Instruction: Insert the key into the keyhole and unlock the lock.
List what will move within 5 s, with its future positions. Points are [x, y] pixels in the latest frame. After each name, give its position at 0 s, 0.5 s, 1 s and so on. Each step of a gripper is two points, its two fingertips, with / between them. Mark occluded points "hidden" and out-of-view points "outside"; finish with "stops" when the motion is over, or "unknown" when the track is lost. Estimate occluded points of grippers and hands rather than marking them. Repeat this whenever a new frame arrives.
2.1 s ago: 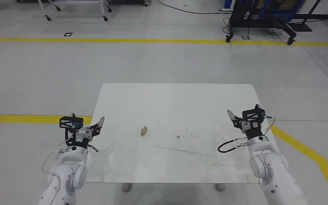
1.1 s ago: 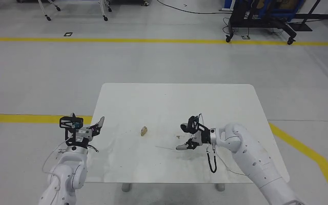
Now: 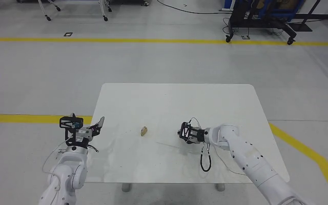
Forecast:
small metal key: hidden hidden hidden [188, 119] [173, 123] [163, 124] [159, 126] stops
robot's left gripper: [74, 115]/[107, 118] [74, 115]/[107, 118] [74, 115]/[107, 118] [74, 115]/[107, 118] [127, 119]/[142, 127] [149, 125]/[150, 127] [156, 122]/[158, 124] [158, 126]/[159, 126] [159, 127]/[159, 127] [156, 122]/[156, 122] [155, 123]/[156, 123]
robot's right gripper: [178, 135]/[178, 135] [180, 134]/[180, 134] [181, 125]/[181, 125] [188, 119]/[188, 118] [174, 122]/[174, 122] [165, 121]/[165, 121] [160, 124]/[160, 124] [160, 123]/[160, 123] [160, 123]/[160, 123] [159, 125]/[159, 124] [159, 126]/[159, 126]

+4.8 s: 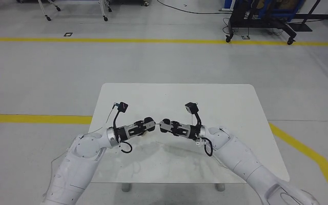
small metal key: [158, 124] [158, 125] [157, 125] [157, 125] [156, 124] [157, 129] [158, 132] [176, 126] [193, 122] [199, 122] [199, 122]
robot's left gripper: [155, 122]/[155, 122] [155, 123]/[156, 123] [155, 123]/[156, 124] [156, 125]/[156, 125] [152, 122]/[152, 122] [155, 129]/[155, 129] [156, 130]/[156, 130] [146, 119]/[152, 126] [137, 118]/[154, 139] [139, 121]/[151, 135] [142, 126]/[149, 134]
robot's right gripper: [160, 125]/[160, 125] [159, 127]/[159, 127] [159, 127]/[159, 127] [158, 127]/[158, 127] [165, 131]/[160, 124] [163, 135]/[161, 129] [158, 133]/[158, 133] [170, 126]/[170, 126] [198, 124]/[198, 124] [201, 124]/[201, 124] [201, 124]/[201, 124]

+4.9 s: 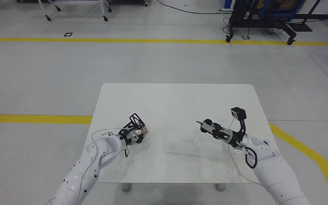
small metal key: [199, 122] [199, 122] [199, 122] [199, 122] [199, 121] [201, 114] [194, 101] [189, 93] [186, 96] [180, 100] [174, 102]
brass padlock: [144, 131] [144, 130] [144, 126] [146, 121] [153, 121] [158, 115] [162, 108] [165, 103] [164, 101] [163, 98] [163, 98]
robot's left gripper: [142, 125]/[149, 134] [144, 127]/[147, 130] [145, 129]/[145, 129] [147, 119]/[148, 119] [153, 116]/[153, 116] [157, 110]/[157, 110] [160, 104]/[160, 104] [164, 98]/[164, 98] [165, 98]/[165, 97] [162, 94]/[162, 93] [161, 93]/[161, 93]
robot's right gripper: [201, 124]/[201, 124] [201, 124]/[201, 124] [201, 124]/[201, 124] [201, 124]/[201, 124] [201, 123]/[201, 123] [203, 116]/[203, 116] [197, 101]/[197, 101] [190, 95]/[190, 95] [187, 97]/[187, 97] [179, 102]/[179, 102] [175, 104]/[175, 104]

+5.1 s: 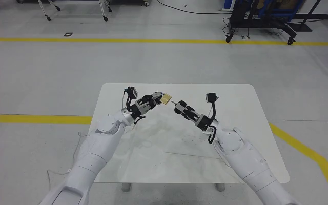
small metal key: [174, 102] [173, 101] [174, 101] [174, 102] [171, 104] [170, 106] [171, 106] [173, 107] stops
brass padlock: [163, 98] [164, 98] [160, 99] [160, 98] [161, 99] [163, 100] [165, 101] [166, 105] [166, 106] [168, 106] [169, 107]
robot's left gripper: [161, 93]/[161, 93] [162, 94]/[162, 94] [162, 94]/[162, 94] [160, 93]/[160, 92] [161, 93]/[161, 92] [163, 94]/[163, 94] [165, 95]/[165, 95] [166, 101]/[166, 100] [167, 102]/[167, 102] [169, 103]/[169, 103] [170, 105]/[170, 104]
robot's right gripper: [175, 104]/[175, 104] [175, 102]/[175, 102] [175, 102]/[175, 102] [176, 103]/[176, 103] [172, 106]/[172, 106] [170, 109]/[170, 109] [172, 107]/[172, 107] [173, 107]/[173, 107] stops

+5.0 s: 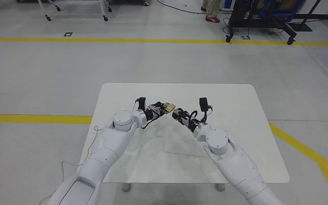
robot's right gripper: [174, 110]/[174, 110] [174, 110]/[174, 110] [174, 107]/[177, 113] [177, 108]/[177, 112] [177, 108]/[177, 109] [177, 108]/[177, 109] [177, 110]/[177, 110] [176, 110]/[176, 110] [177, 110]/[177, 110] [178, 110]/[178, 110] [181, 105]/[179, 113]

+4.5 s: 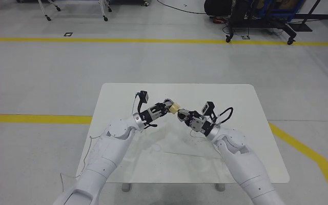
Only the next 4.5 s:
small metal key: [177, 111] [176, 114] [174, 117] [174, 120] [173, 120] [179, 121] [191, 125] [196, 133] [193, 141] [196, 142]
brass padlock: [173, 107] [173, 108] [172, 110] [172, 111] [173, 112] [178, 114] [190, 118] [194, 126] [191, 135] [193, 136]
robot's left gripper: [174, 102]/[174, 102] [174, 102]/[174, 102] [175, 104]/[175, 104] [176, 105]/[176, 105] [177, 107]/[177, 107] [176, 114]/[179, 106] [172, 111]/[173, 99] [171, 110]/[172, 98] [171, 110]/[171, 98] [169, 108]/[169, 96]
robot's right gripper: [178, 110]/[178, 110] [181, 105]/[179, 113] [179, 109]/[179, 114] [177, 110]/[177, 114] [175, 112]/[175, 112] [180, 112]/[180, 113] [200, 111]/[200, 112] [193, 123]/[194, 123] [189, 130]/[192, 132] [200, 104]/[208, 117]

